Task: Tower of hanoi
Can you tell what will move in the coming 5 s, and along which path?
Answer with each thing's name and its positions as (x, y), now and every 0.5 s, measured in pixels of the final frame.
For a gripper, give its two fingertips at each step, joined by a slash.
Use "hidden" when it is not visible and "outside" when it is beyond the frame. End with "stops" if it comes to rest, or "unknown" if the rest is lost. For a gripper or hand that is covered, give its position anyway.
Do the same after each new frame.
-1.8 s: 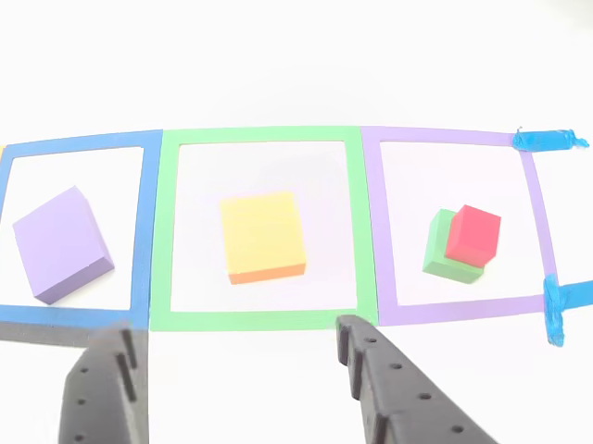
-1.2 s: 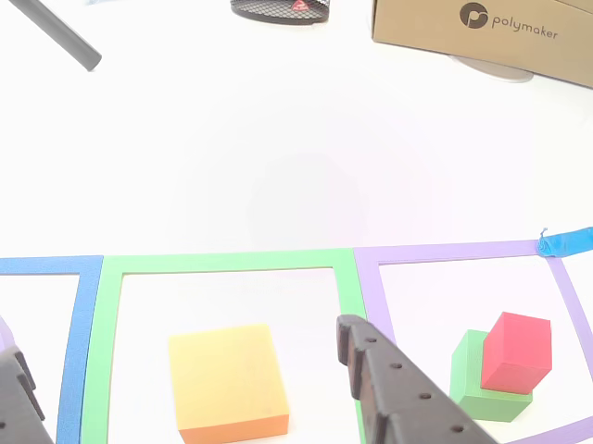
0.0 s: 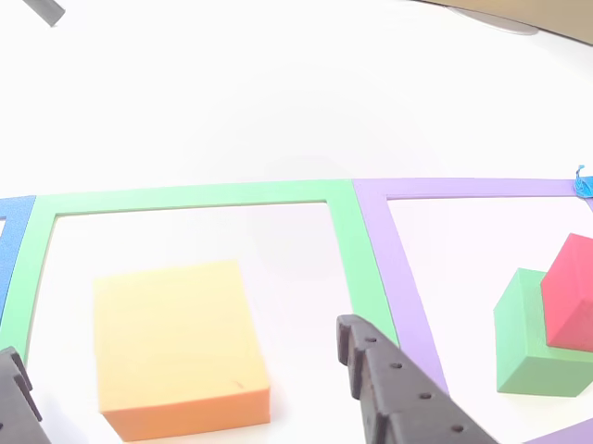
orange block: (181, 353) (241, 363) (248, 352) (254, 343) (259, 342) stops
red cube: (584, 293) hidden hidden hidden (591, 362) (529, 336) (494, 303) (517, 310) hidden hidden hidden
green block: (549, 334) (587, 352) (590, 343) (589, 342) (575, 370) (506, 342) (479, 307) (502, 314) hidden hidden hidden
black robot gripper: (12, 350)/(345, 318) (48, 338)/(345, 318) (106, 328)/(345, 318) (153, 321)/(345, 318) (160, 320)/(348, 318) stops

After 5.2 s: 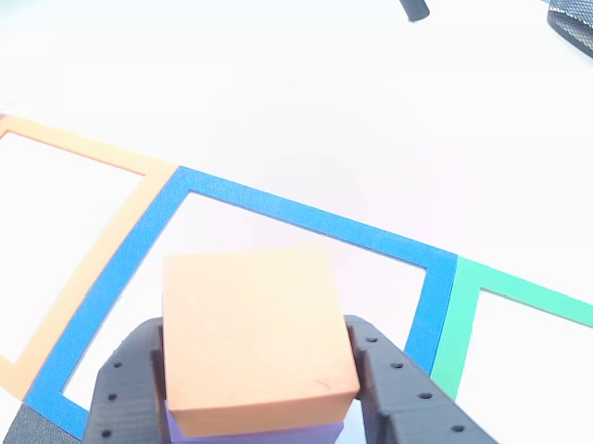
orange block: (259, 340) (258, 347) (256, 354) (256, 378) (166, 292) (61, 272) (2, 334) hidden hidden hidden hidden
red cube: hidden hidden hidden hidden (484, 256) (388, 246) (244, 242) (180, 302) (174, 375) (221, 379) (236, 361)
green block: hidden hidden hidden hidden (468, 263) (377, 254) (243, 253) (183, 317) (178, 396) (219, 409) (232, 395)
black robot gripper: (161, 320)/(348, 318) (146, 321)/(347, 318) (131, 323)/(345, 318) (188, 321)/(345, 318) (263, 321)/(345, 318) (278, 322)/(345, 318) (239, 322)/(345, 318) (98, 328)/(345, 318) (65, 335)/(345, 318) (69, 334)/(345, 318) (95, 328)/(345, 318)

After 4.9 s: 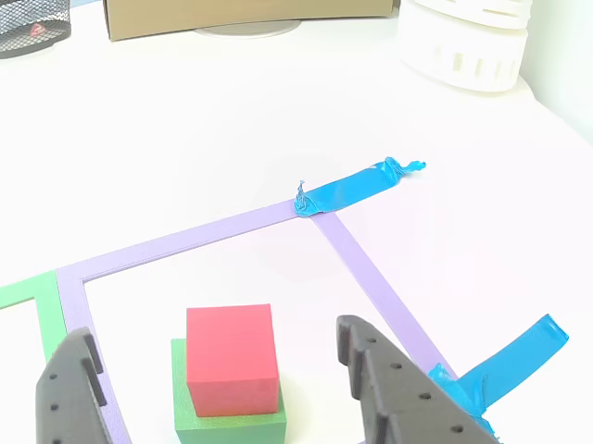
orange block: hidden hidden hidden hidden hidden hidden (59, 249) (111, 220) (45, 268) (2, 279) hidden
red cube: (233, 361) (250, 361) (266, 358) (281, 346) (293, 337) (293, 337) (293, 337) (293, 337) (293, 337) (292, 340) (285, 356)
green block: (229, 395) (243, 396) (257, 394) (265, 386) (288, 395) (324, 357) (393, 230) (450, 249) (535, 315) (583, 337) (587, 351)
black robot gripper: (85, 329)/(345, 318) (134, 324)/(345, 318) (180, 319)/(345, 318) (212, 319)/(346, 318) (238, 319)/(347, 318) (238, 319)/(347, 318) (238, 319)/(347, 318) (238, 319)/(347, 318) (238, 319)/(347, 318) (229, 319)/(346, 318) (183, 321)/(346, 318)

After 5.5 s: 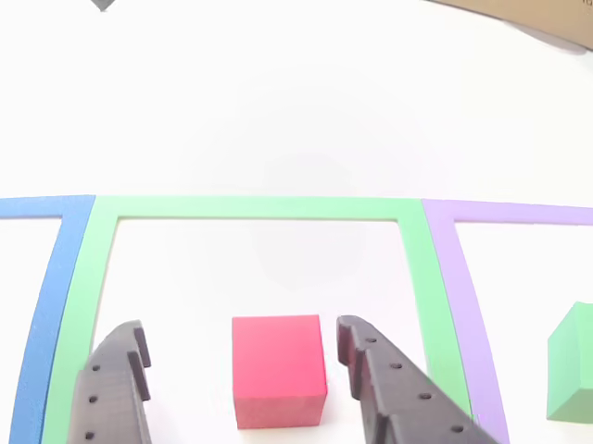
red cube: (279, 372) (225, 291) (171, 232) (113, 263) (56, 294) hidden hidden hidden hidden hidden hidden
green block: (590, 364) (473, 276) (366, 206) (299, 214) (233, 222) (192, 298) (193, 361) (232, 338) (227, 351) (244, 335) (258, 334)
black robot gripper: (136, 323)/(345, 318) (217, 322)/(345, 318) (269, 322)/(345, 318) (203, 324)/(345, 318) (138, 325)/(345, 318) (109, 326)/(345, 318) (105, 327)/(345, 318) (100, 327)/(345, 318) (107, 327)/(345, 318) (171, 320)/(345, 318) (185, 319)/(346, 318)

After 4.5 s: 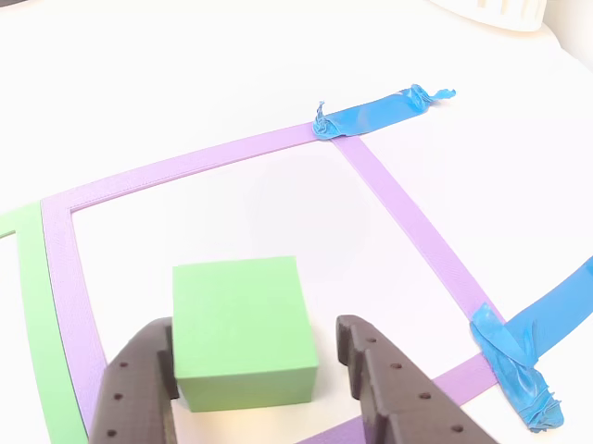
orange block: hidden hidden hidden (132, 228) (229, 250) (269, 344) (293, 390) (297, 386) (288, 377) (279, 369) (251, 368)
red cube: hidden hidden (134, 359) (269, 265) (386, 299) hidden hidden hidden hidden (576, 442) (570, 442)
green block: (244, 335) (258, 334) (272, 332) (275, 332) (275, 332) (275, 332) (275, 332) (275, 332) (275, 332) (275, 332) (258, 340)
black robot gripper: (171, 320)/(345, 318) (185, 319)/(346, 318) (198, 318)/(346, 318) (201, 318)/(347, 318) (201, 318)/(347, 318) (201, 318)/(347, 318) (201, 318)/(347, 318) (201, 318)/(347, 318) (201, 318)/(347, 318) (201, 318)/(347, 318) (170, 320)/(345, 318)

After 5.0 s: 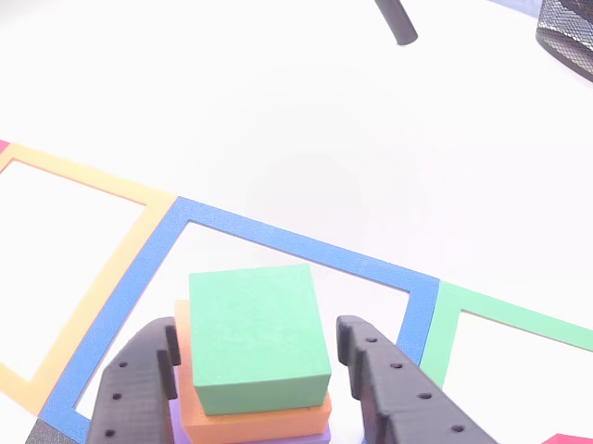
orange block: (251, 368) (290, 437) (237, 322) (186, 301) (96, 303) (13, 318) (0, 368) hidden hidden hidden hidden
red cube: (570, 442) hidden (452, 378) (354, 325) (269, 308) (251, 335) (238, 379) (231, 334) (232, 324) (246, 353) (277, 342)
green block: (258, 340) (298, 421) (240, 310) (184, 288) (90, 287) (10, 309) hidden hidden hidden hidden hidden
black robot gripper: (170, 320)/(345, 318) (147, 322)/(345, 318) (283, 322)/(345, 318) (285, 323)/(345, 318) (219, 320)/(345, 318) (129, 324)/(345, 318) (90, 328)/(345, 318) (85, 329)/(345, 318) (99, 328)/(345, 318) (126, 324)/(345, 318) (173, 319)/(345, 318)

